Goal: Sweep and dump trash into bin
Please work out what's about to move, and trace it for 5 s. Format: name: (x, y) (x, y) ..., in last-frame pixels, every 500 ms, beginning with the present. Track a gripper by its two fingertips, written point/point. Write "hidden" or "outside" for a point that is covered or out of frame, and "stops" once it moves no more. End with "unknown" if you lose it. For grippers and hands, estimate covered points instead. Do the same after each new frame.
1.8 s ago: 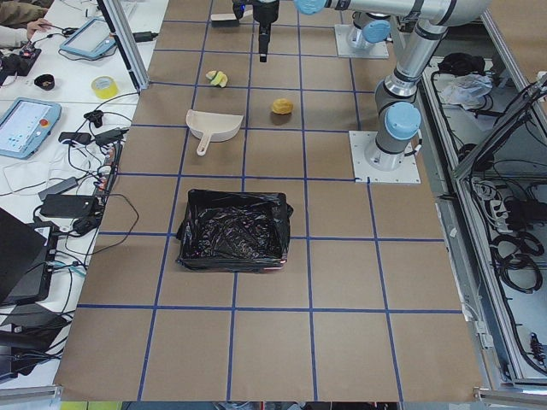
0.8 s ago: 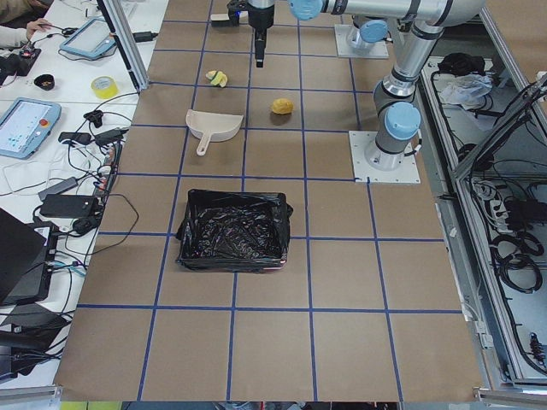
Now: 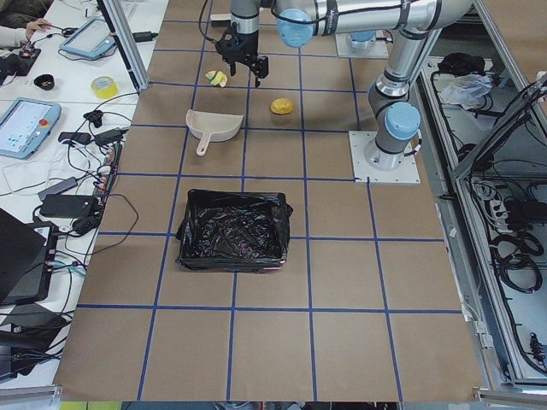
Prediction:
beige dustpan: (213, 128) (213, 128) (213, 128) (213, 128) (213, 128) (211, 127) (209, 125) (208, 123) (211, 119) (213, 114) (214, 112)
white hand brush with black bristles: (232, 18) (232, 18) (232, 18) (232, 18) (232, 18) (232, 18) (232, 17) (233, 20) (233, 31) (234, 42) (235, 56)
robot's left gripper: (256, 87)/(233, 77) (227, 108)/(202, 101) (210, 125)/(185, 120) (209, 140)/(187, 137) (213, 146)/(191, 143) (212, 149)/(195, 147) (205, 146)/(197, 145) (199, 140)/(190, 138) (206, 127)/(198, 126) (212, 129)/(204, 129) (212, 132)/(204, 132)
robot's right gripper: outside (247, 13)/(242, 3) (254, 18)/(249, 9) (257, 17)/(254, 8) (257, 17)/(255, 9) (256, 17)/(254, 10) (255, 16)/(255, 12) (255, 14)/(254, 11) (251, 14)/(251, 11) (253, 35)/(254, 31) (257, 60)/(257, 56)

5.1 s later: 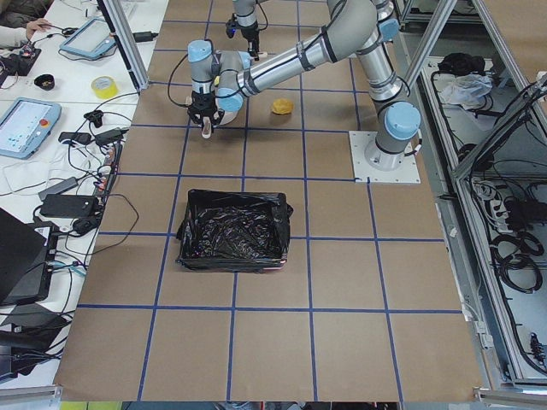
beige dustpan: (214, 112) (213, 113) (213, 114) (212, 114) (212, 114) (213, 113) (215, 119) (221, 138) (246, 137) (256, 137) (265, 136)
white hand brush with black bristles: (235, 58) (232, 65) (228, 74) (227, 85) (225, 95) (226, 79) (238, 66) (271, 58) (293, 69) (296, 79) (298, 88)
curved pale bread piece: (220, 79) hidden hidden hidden hidden hidden hidden (223, 132) hidden hidden hidden
robot's left gripper: (212, 132)/(204, 132) (211, 134)/(203, 133) (210, 135)/(202, 134) (209, 135)/(201, 134) (209, 135)/(201, 134) (210, 134)/(202, 133) (207, 137)/(199, 136) (216, 160)/(207, 159) (247, 160)/(238, 159) (266, 155)/(257, 155) (268, 155)/(260, 154)
robot's right gripper: (256, 62)/(257, 58) (254, 77)/(255, 74) (253, 87)/(254, 83) (248, 100)/(250, 97) (246, 104)/(248, 101) (246, 82)/(247, 79) (263, 62)/(264, 58) (297, 59)/(298, 54) (320, 72)/(321, 67) (328, 88)/(329, 84) (327, 93)/(329, 89)

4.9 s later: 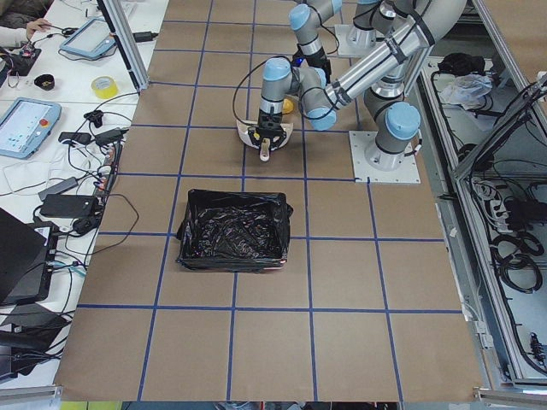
beige dustpan: (265, 136) (267, 135) (268, 135) (268, 135) (268, 134) (267, 133) (267, 131) (265, 125) (256, 112) (250, 121) (250, 151)
white hand brush with black bristles: (299, 87) (294, 91) (289, 96) (280, 103) (271, 110) (269, 112) (268, 110) (260, 89) (250, 57) (242, 35) (238, 28)
orange-yellow bread roll: (282, 106) (282, 106) (282, 106) (273, 113) (264, 119) hidden hidden (261, 113) hidden hidden hidden
robot's left gripper: (268, 155)/(259, 154) (270, 154)/(262, 153) (270, 155)/(262, 154) (269, 155)/(261, 154) (268, 154)/(260, 153) (268, 154)/(260, 153) (267, 152)/(259, 151) (267, 147)/(258, 146) (257, 136)/(248, 135) (242, 134)/(233, 134) (241, 173)/(230, 172)
robot's right gripper: (327, 93)/(329, 89) (325, 95)/(327, 91) (319, 102)/(321, 99) (310, 113)/(312, 111) (300, 117)/(302, 115) (301, 117)/(302, 115) (300, 114)/(301, 112) (295, 97)/(296, 94) (281, 58)/(282, 55) (264, 26)/(265, 22) (257, 15)/(257, 12)

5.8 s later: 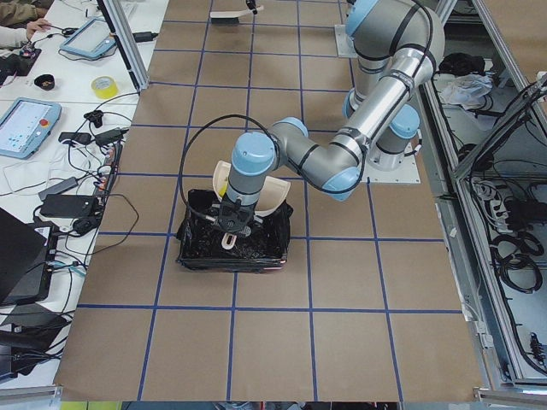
beige dustpan: (249, 198) (236, 213) (217, 222) (208, 213) (200, 204) (191, 195) (191, 201) (194, 198) (195, 182) (197, 167) (195, 138)
yellow and green sponge: (227, 190) (216, 204) (201, 212) (196, 201) (191, 190) (186, 179) hidden hidden hidden (260, 225) (260, 225)
curved pale bread piece: hidden hidden (211, 203) (208, 195) (205, 187) (202, 179) (225, 221) (231, 246) stops
orange-yellow bread roll: hidden hidden (244, 225) (234, 222) (224, 220) (214, 217) (242, 240) (253, 251) stops
robot's left gripper: (237, 233)/(226, 230) (223, 262)/(212, 257) (196, 264)/(185, 257) (172, 249)/(162, 241) (155, 232)/(148, 222) (149, 217)/(144, 205) (149, 213)/(147, 200) (149, 201)/(150, 188) (149, 189)/(149, 175) (154, 180)/(149, 168) (159, 154)/(152, 145)
robot's right gripper: (255, 15)/(255, 12) (256, 16)/(256, 13) (255, 17)/(255, 12) (251, 10)/(251, 0) outside outside outside outside stops

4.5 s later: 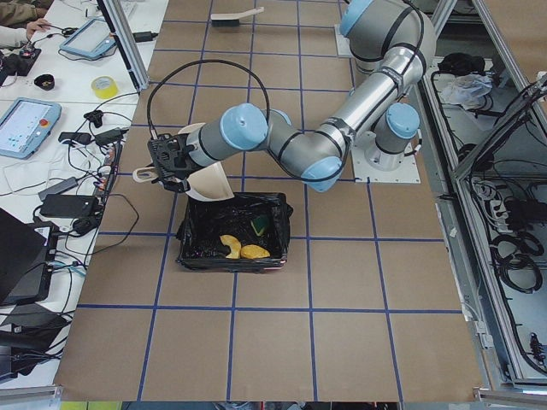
beige dustpan: (197, 167) (195, 138) (199, 133) (203, 131) (208, 129) (209, 129) stops
robot's left gripper: (154, 180)/(149, 168) (160, 154)/(152, 145) (178, 142)/(169, 137) (191, 144)/(182, 141) (198, 151)/(190, 149) (204, 149)/(196, 148) (206, 149)/(198, 148) (205, 150)/(197, 149) (206, 150)/(198, 149) (210, 151)/(196, 150) (210, 142)/(194, 140)

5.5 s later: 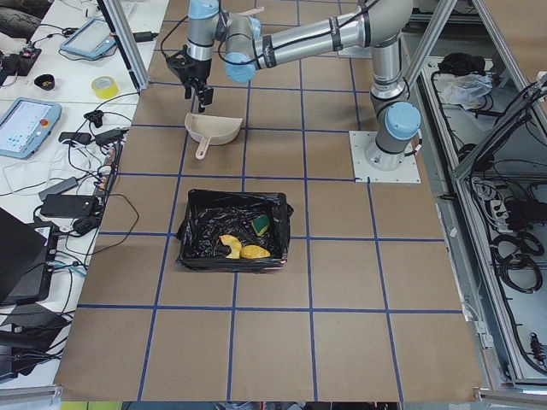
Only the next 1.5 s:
robot's left gripper: (200, 113)/(188, 101) (212, 83)/(205, 63) (232, 85)/(230, 65) (249, 86)/(248, 69)

